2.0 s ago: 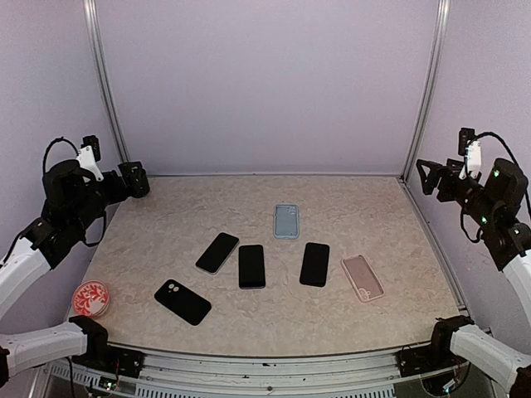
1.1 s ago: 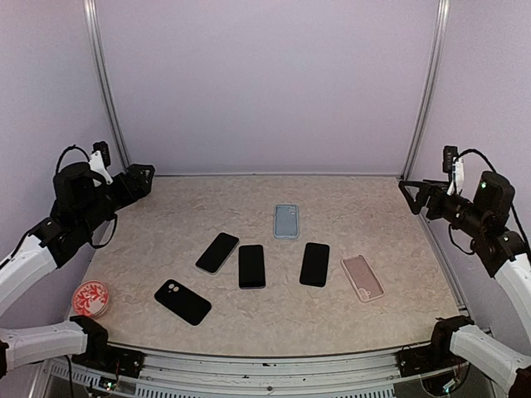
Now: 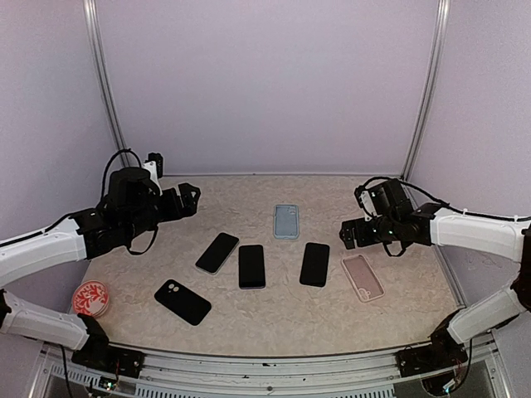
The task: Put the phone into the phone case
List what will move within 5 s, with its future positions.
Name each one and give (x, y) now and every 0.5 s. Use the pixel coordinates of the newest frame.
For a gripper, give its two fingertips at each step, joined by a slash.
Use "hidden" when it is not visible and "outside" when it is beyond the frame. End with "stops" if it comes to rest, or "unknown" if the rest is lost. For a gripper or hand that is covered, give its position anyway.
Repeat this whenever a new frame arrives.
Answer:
black phone: (314, 265) (314, 265) (314, 265) (314, 265) (314, 265) (314, 265) (314, 265) (314, 265) (314, 265) (311, 266) (302, 268)
robot's left gripper: (168, 198)/(199, 191) (178, 203)/(210, 200) (179, 205)/(212, 203) (177, 204)/(210, 202) (175, 203)/(208, 201) stops
robot's right gripper: (340, 235)/(370, 229) (328, 246)/(358, 237) (309, 248)/(341, 240) (296, 260)/(329, 258) (301, 266)/(335, 269) (296, 265)/(329, 270) (299, 267)/(327, 271) (299, 265)/(327, 269) (301, 265)/(325, 268) (301, 269)/(325, 264) (293, 275)/(313, 263)

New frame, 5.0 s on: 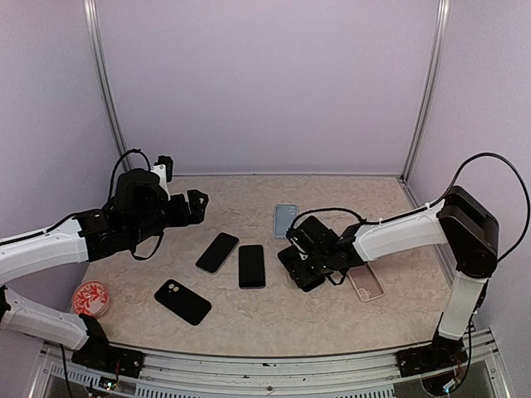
black phone: (301, 269) (297, 278) (300, 284) (304, 274) (303, 266) (303, 265) (304, 265) (305, 263) (306, 262) (312, 253) (320, 236)
black phone case: (183, 302) (183, 302) (183, 302) (183, 302) (183, 302) (183, 302) (183, 302) (187, 296) (190, 290) (202, 276) (228, 246)
robot's left gripper: (174, 201)/(207, 198) (177, 203)/(209, 199) (177, 206)/(209, 202) (178, 220)/(208, 214) (155, 254)/(181, 240) (154, 274)/(173, 267) (155, 289)/(169, 285) (161, 287)/(167, 285) (162, 290)/(163, 290) (167, 273)/(168, 273) (195, 242)/(195, 242)
robot's right gripper: (292, 276)/(312, 264) (287, 289)/(304, 274) (295, 295)/(308, 277) (296, 282)/(309, 261) (297, 281)/(310, 261) (296, 280)/(309, 259) (297, 281)/(310, 260) (298, 278)/(311, 257) (299, 278)/(313, 257) (303, 270)/(318, 249) (311, 250)/(329, 229)

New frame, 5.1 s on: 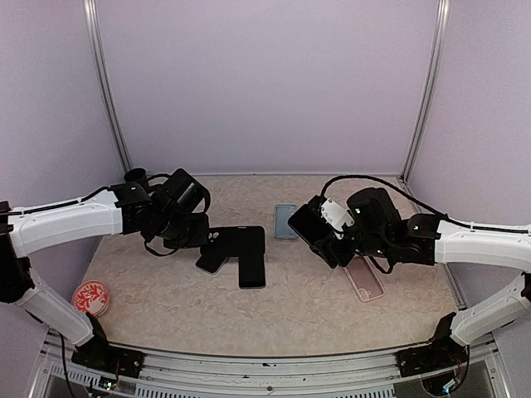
black phone: (321, 233) (328, 229) (335, 231) (335, 236) (329, 244) (323, 244) (321, 245) (320, 245) (321, 245) (313, 234) (297, 212)
black phone case: (232, 241) (285, 254) (294, 269) stops
robot's left gripper: (202, 238)/(203, 238) (264, 245)/(264, 245) (273, 255)/(273, 255) (274, 253)/(282, 257) (247, 226)/(275, 230) (274, 215)/(296, 214) (290, 233)/(304, 228) (297, 237)/(303, 233) (303, 238)/(305, 237) (290, 241)/(291, 240) (277, 212)/(277, 211)
robot's right gripper: (312, 247)/(331, 227) (320, 242)/(341, 224) (326, 241)/(347, 224) (328, 246)/(350, 229) (325, 259)/(344, 240) (316, 257)/(332, 236) (313, 259)/(329, 236) (313, 260)/(329, 237) (312, 262)/(329, 237) (316, 232)/(345, 210) (327, 227)/(345, 227)

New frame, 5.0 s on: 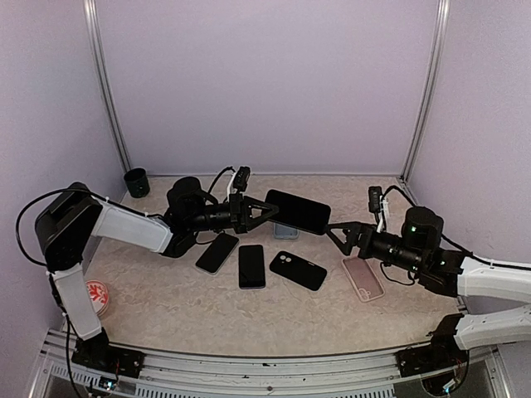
black phone: (297, 211) (303, 218) (308, 225) (308, 226) (309, 227) (310, 230) (315, 235) (321, 249) (324, 267) stops
robot's left gripper: (277, 211)/(277, 210) (282, 213)/(282, 212) (288, 224)/(288, 223) (288, 224)/(288, 223) (289, 227)/(289, 226) (291, 228)/(290, 227) (281, 233)/(280, 220) (270, 239)/(286, 228) (275, 251)/(298, 243) (266, 260)/(295, 254) (263, 267)/(294, 261)
robot's right gripper: (326, 227)/(344, 228) (321, 220)/(327, 226) (316, 218)/(317, 226) (316, 219)/(315, 226) (316, 225)/(316, 231) (317, 231)/(317, 232) (322, 232)/(322, 233) (327, 249)/(327, 250) (328, 264)/(328, 265) (323, 270)/(324, 272) (325, 268)/(326, 269)

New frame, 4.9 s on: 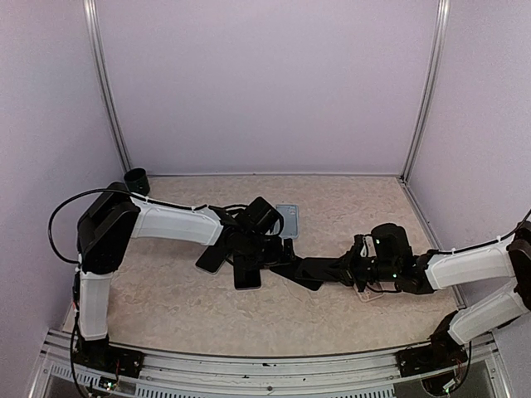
black phone: (325, 269) (326, 269) (324, 270) (318, 269) (310, 268) (301, 267) (298, 267) (299, 268) (302, 269) stops
black phone with silver edge: (246, 267) (234, 264) stops
robot's left gripper: (264, 266)/(294, 261) (249, 267)/(281, 263) (266, 264)/(295, 257) (273, 266)/(299, 258) (274, 275)/(301, 269) (265, 271)/(292, 264) (264, 266)/(292, 260) (265, 267)/(293, 260) (267, 263)/(294, 257) (265, 266)/(291, 260) (269, 270)/(295, 265)
robot's right gripper: (324, 268)/(325, 269) (325, 268)/(326, 269) (324, 268)/(325, 269) (319, 268)/(319, 269) (309, 268)/(310, 269) (298, 267)/(299, 268) (295, 267)/(296, 268) (295, 268)/(296, 269) (299, 270)/(300, 271) stops

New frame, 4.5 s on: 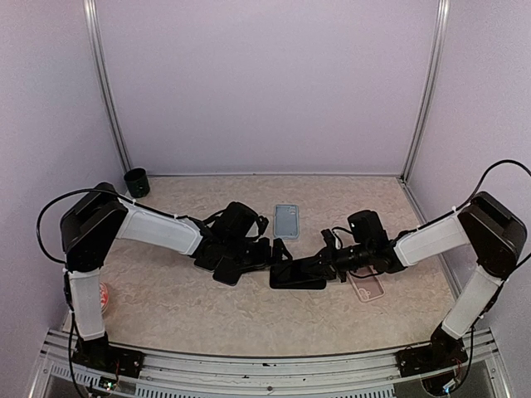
robot's left gripper: (265, 266)/(291, 260) (268, 270)/(295, 265) (268, 271)/(295, 265) (266, 269)/(293, 264) (266, 261)/(293, 255) (270, 256)/(297, 250) (274, 269)/(301, 263) (273, 273)/(300, 267) (273, 273)/(300, 267) (267, 268)/(294, 261) (252, 265)/(281, 260)

